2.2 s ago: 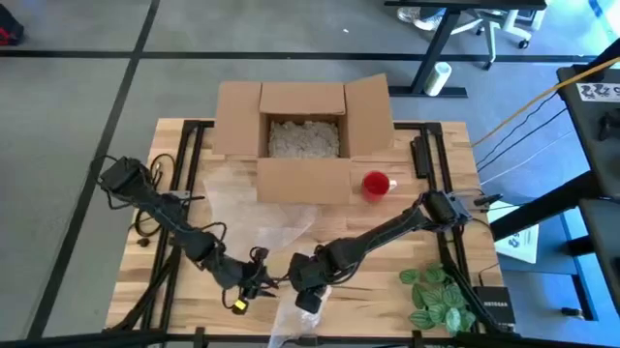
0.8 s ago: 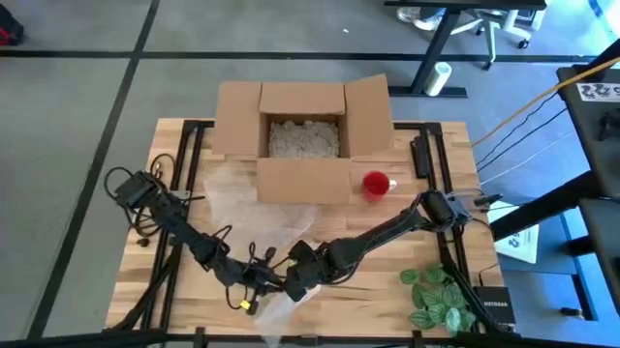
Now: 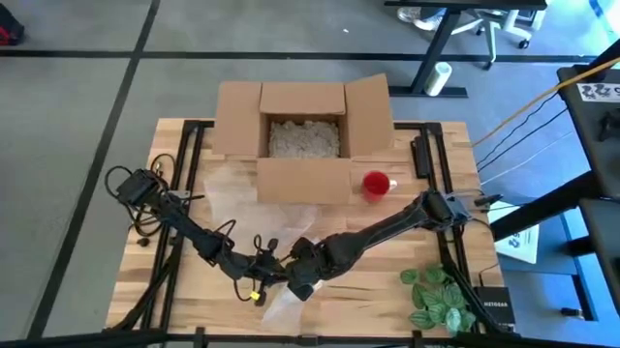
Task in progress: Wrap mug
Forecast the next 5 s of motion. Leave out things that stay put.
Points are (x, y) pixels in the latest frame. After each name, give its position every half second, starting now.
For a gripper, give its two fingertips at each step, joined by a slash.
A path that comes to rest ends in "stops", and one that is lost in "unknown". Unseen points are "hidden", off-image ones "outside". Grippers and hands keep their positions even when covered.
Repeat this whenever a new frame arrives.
bubble wrap sheet: (292, 288) (291, 287) (292, 285) (294, 283) (295, 281) (297, 277) (298, 273) (300, 269) (302, 266) stops
left gripper: (297, 276)/(298, 272) (296, 276)/(297, 271) (293, 281)/(294, 277) (290, 288)/(291, 285) (287, 295)/(288, 292) (291, 289)/(292, 286) (295, 280)/(296, 276) (297, 276)/(298, 273) stops

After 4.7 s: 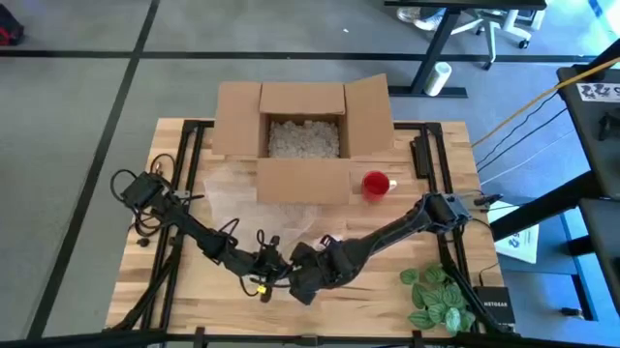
bubble wrap sheet: (305, 263) (305, 262) (300, 262) (296, 261) (294, 261) (294, 261) (294, 261) (297, 261) (299, 260) (295, 259) (293, 258)
left gripper: (296, 276)/(297, 272) (297, 276)/(298, 272) (297, 280)/(298, 276) (288, 286)/(289, 282) (284, 288)/(285, 285) (292, 274)/(293, 270) (294, 270)/(294, 266) (294, 269)/(295, 265) (294, 269)/(295, 265) (291, 279)/(292, 275) (287, 283)/(288, 280)

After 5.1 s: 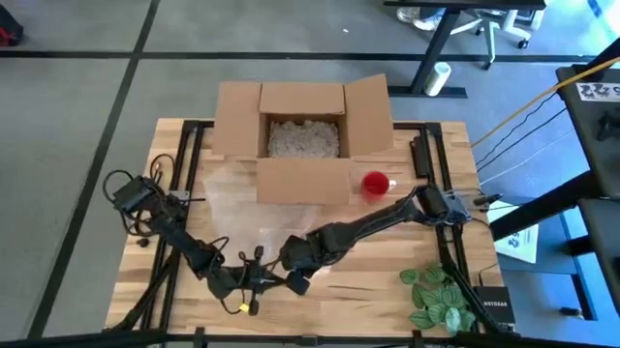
left gripper: (287, 283)/(287, 280) (286, 283)/(286, 280) (286, 284)/(286, 281) (284, 283)/(284, 280) (282, 281)/(282, 278) (278, 279)/(278, 276) (269, 278)/(269, 276) stops

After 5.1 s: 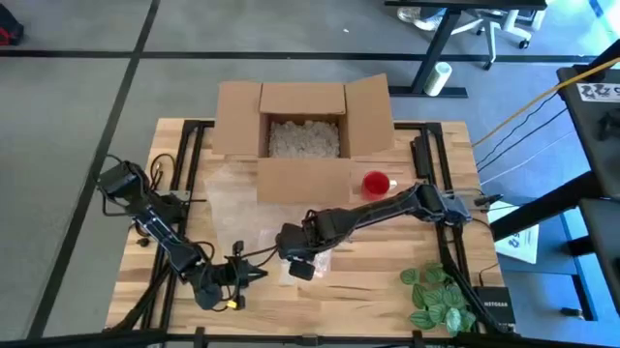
bubble wrap sheet: (294, 258) (294, 259) (293, 262) (292, 264) (290, 268) (287, 274) stops
right gripper: (291, 258)/(288, 252) (291, 259)/(288, 253) (292, 264)/(289, 259) (296, 267)/(293, 261) (294, 270)/(291, 264) (282, 281)/(279, 274) (280, 283)/(277, 273) (278, 283)/(277, 267) (275, 285)/(275, 267) (271, 293)/(271, 276) (306, 311)/(309, 297)

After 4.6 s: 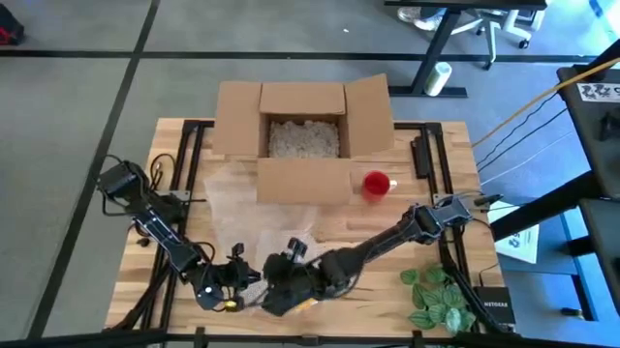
bubble wrap sheet: (285, 274) (285, 274) (285, 275) (285, 275) (285, 275) (285, 275) (286, 275) (286, 276) (284, 280) (282, 288) (285, 289)
left gripper: (264, 277)/(264, 275) (264, 281)/(264, 278) (265, 285)/(265, 282) (269, 283)/(269, 281) (278, 276)/(278, 274) (282, 278)/(282, 275) (280, 284)/(280, 281) (278, 288)/(278, 285) (282, 292)/(283, 289) (290, 299)/(292, 296) (289, 295)/(290, 292)
right gripper: (270, 295)/(270, 277) (315, 315)/(319, 302) (340, 317)/(345, 308) (340, 290)/(344, 285) (344, 276)/(345, 273) (336, 286)/(337, 282) (325, 298)/(326, 290) (316, 301)/(317, 293) (308, 293)/(308, 286) (296, 287)/(295, 278) (292, 275)/(291, 269)

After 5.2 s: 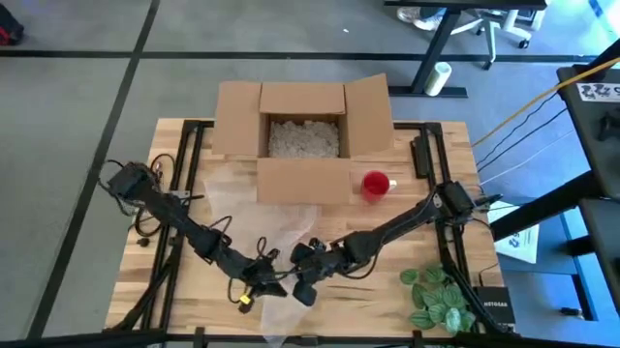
yellow mug: hidden hidden hidden (287, 277) (305, 276) (307, 276) (307, 276) hidden hidden hidden hidden
bubble wrap sheet: (284, 288) (280, 286) (283, 286) (286, 286) (296, 280) stops
left gripper: (287, 297)/(288, 294) (259, 285)/(259, 282) (262, 287)/(263, 282) (265, 288)/(267, 282) (279, 272)/(280, 268) (276, 281)/(277, 276) (291, 272)/(291, 268) (295, 276)/(296, 271) (294, 281)/(295, 277) (290, 288)/(291, 284) (287, 294)/(288, 291)
right gripper: (291, 274)/(290, 268) (282, 270)/(282, 264) (284, 272)/(283, 265) (286, 274)/(285, 267) (304, 270)/(302, 263) (311, 271)/(308, 262) (302, 274)/(300, 266) (303, 273)/(301, 266) (303, 274)/(301, 267) (302, 276)/(300, 269) (301, 277)/(298, 272)

